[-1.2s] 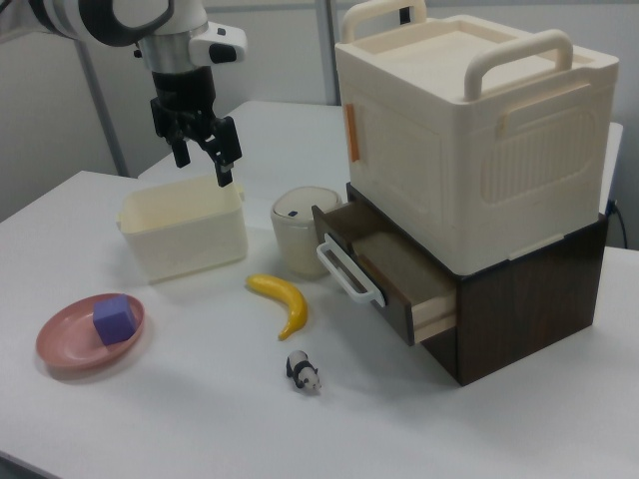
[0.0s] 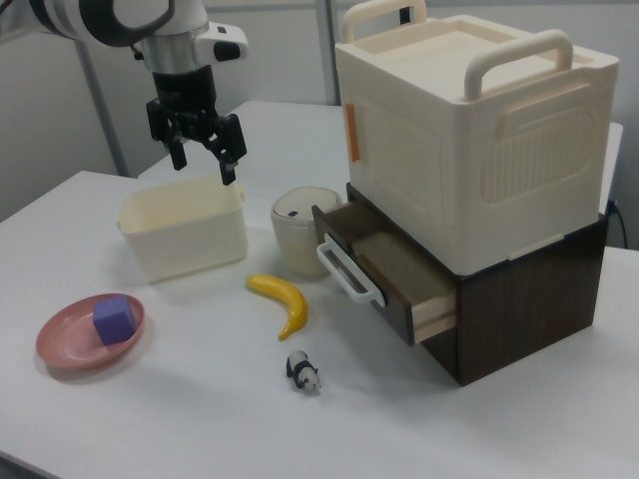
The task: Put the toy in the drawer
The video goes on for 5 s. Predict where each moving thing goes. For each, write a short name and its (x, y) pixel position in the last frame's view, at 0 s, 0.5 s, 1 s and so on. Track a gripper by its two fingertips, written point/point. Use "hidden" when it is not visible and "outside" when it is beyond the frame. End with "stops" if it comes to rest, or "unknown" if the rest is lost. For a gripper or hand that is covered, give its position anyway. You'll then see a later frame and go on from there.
panda toy: (303, 371) (303, 371) (303, 371) (303, 371) (303, 371) (303, 371) (303, 371) (304, 371) (306, 371) (305, 368) (307, 338)
gripper: (229, 183)/(184, 169) (229, 185)/(181, 173) (228, 192)/(177, 183) (236, 206)/(185, 204) (259, 250)/(203, 256) (296, 290)/(244, 301) (320, 327)/(270, 344) (332, 355)/(283, 374) (318, 361)/(292, 371) (309, 361)/(295, 366) (301, 344)/(287, 349)

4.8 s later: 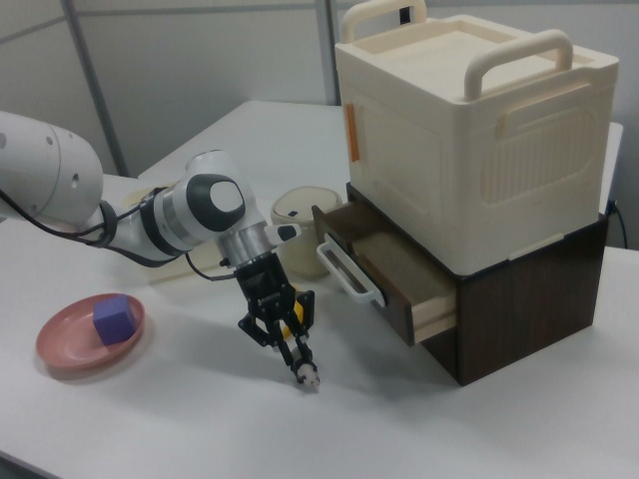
panda toy: (304, 366) (310, 305) (317, 244) (332, 216) (357, 235) (382, 255) (389, 265) stops
gripper: (308, 359)/(295, 365) (290, 303)/(277, 308) (302, 227)/(289, 228) (338, 206)/(327, 204) (372, 208)/(363, 205) (394, 204)/(367, 195) (395, 199)/(365, 189) (328, 199)/(304, 180) (240, 180)/(216, 163) (190, 162)/(163, 148) (197, 163)/(160, 155)

